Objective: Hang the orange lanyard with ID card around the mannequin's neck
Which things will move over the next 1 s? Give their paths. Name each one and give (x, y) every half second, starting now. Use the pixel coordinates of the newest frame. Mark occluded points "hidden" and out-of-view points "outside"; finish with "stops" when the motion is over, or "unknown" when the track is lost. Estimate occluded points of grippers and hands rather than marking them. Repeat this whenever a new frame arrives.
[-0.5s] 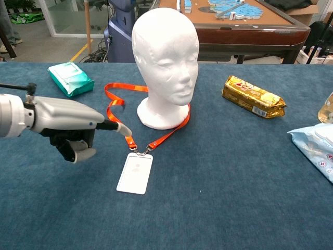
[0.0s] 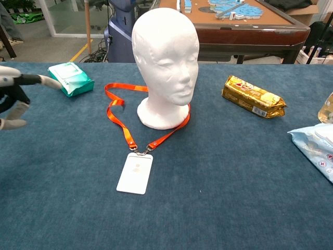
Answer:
robot's left hand: (31, 121) outside outside

